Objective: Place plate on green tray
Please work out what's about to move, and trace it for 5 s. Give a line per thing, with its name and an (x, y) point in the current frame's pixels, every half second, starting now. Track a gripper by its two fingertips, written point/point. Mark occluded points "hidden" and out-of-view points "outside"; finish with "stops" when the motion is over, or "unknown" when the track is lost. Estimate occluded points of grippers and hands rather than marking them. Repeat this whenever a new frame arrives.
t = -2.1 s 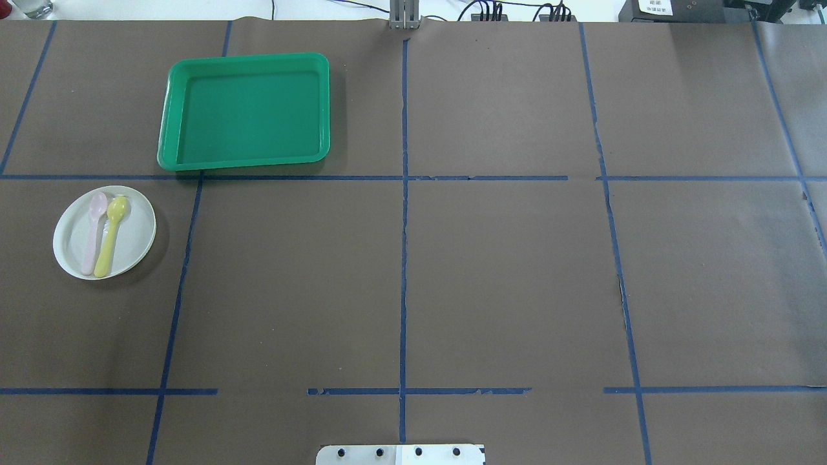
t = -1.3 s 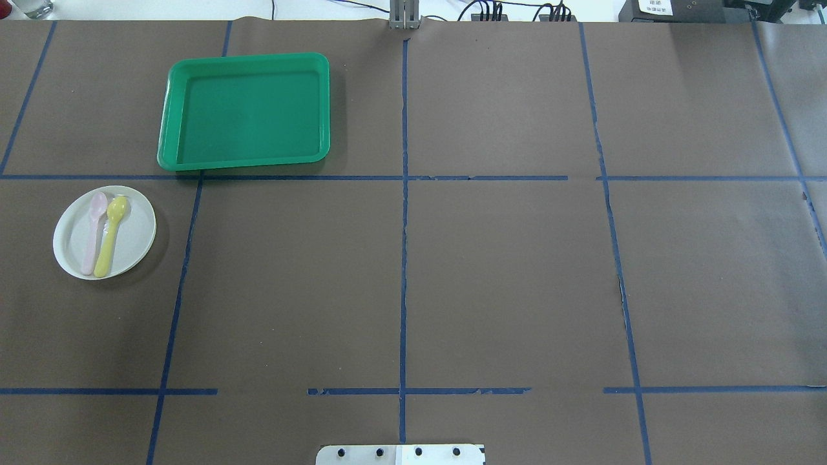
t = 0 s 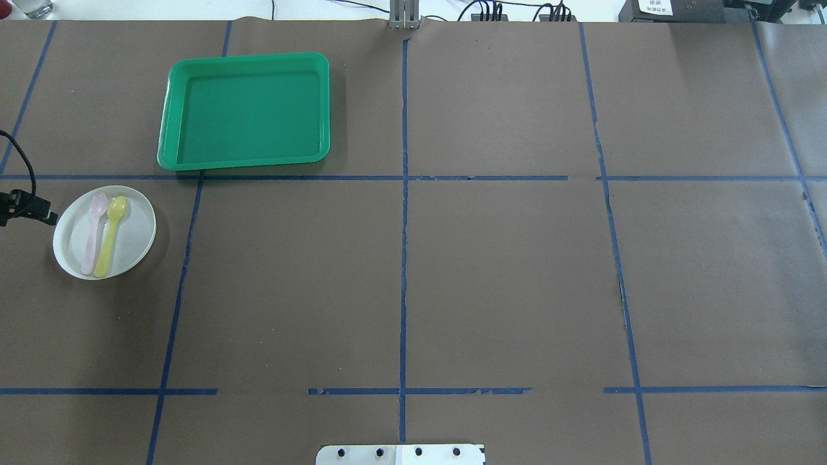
white plate: (105, 232) (105, 232) (105, 232) (105, 232) (105, 232) (105, 232) (101, 233) (91, 234) (86, 217) (86, 193) (146, 136)
pink spoon: (93, 231) (93, 231) (93, 231) (93, 231) (93, 231) (93, 231) (89, 231) (80, 230) (75, 215) (76, 192) (135, 138)
yellow spoon: (111, 234) (111, 234) (111, 234) (111, 234) (111, 234) (111, 234) (109, 234) (102, 235) (100, 219) (101, 194) (160, 135)
robot's left gripper: (9, 221)/(54, 221) (33, 228)/(71, 228) (42, 229)/(70, 230) (44, 229)/(70, 230) (45, 229)/(70, 230) (52, 233)/(74, 234) (60, 236)/(68, 237) (44, 232)/(46, 232) (26, 214)/(28, 214) (54, 173)/(55, 173) (97, 142)/(98, 142)

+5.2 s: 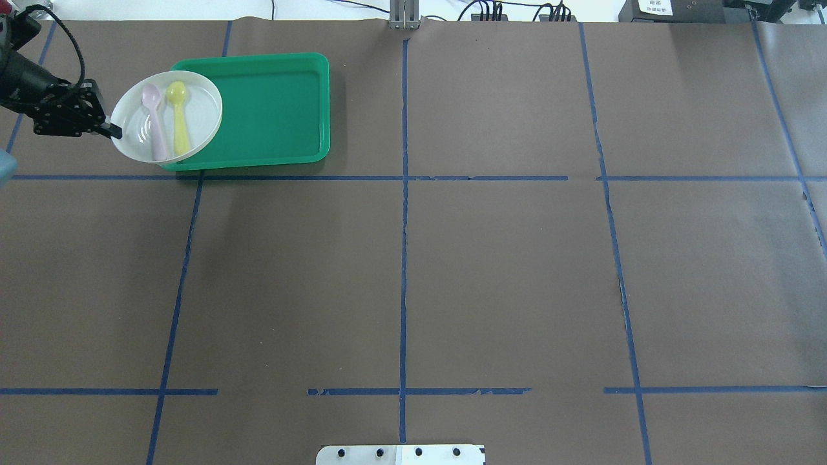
white plate: (167, 116) (207, 109) (238, 107) (244, 112) stops
pink spoon: (155, 119) (194, 111) (224, 110) (235, 113) stops
yellow spoon: (180, 115) (216, 107) (244, 106) (254, 110) stops
robot's left gripper: (118, 135)/(119, 135) (173, 117)/(174, 116) (194, 127)/(195, 126) (198, 128)/(201, 127) (183, 131)/(208, 111) (172, 129)/(204, 104) (134, 103)/(173, 85) (68, 73)/(114, 79) outside/(19, 117) outside outside

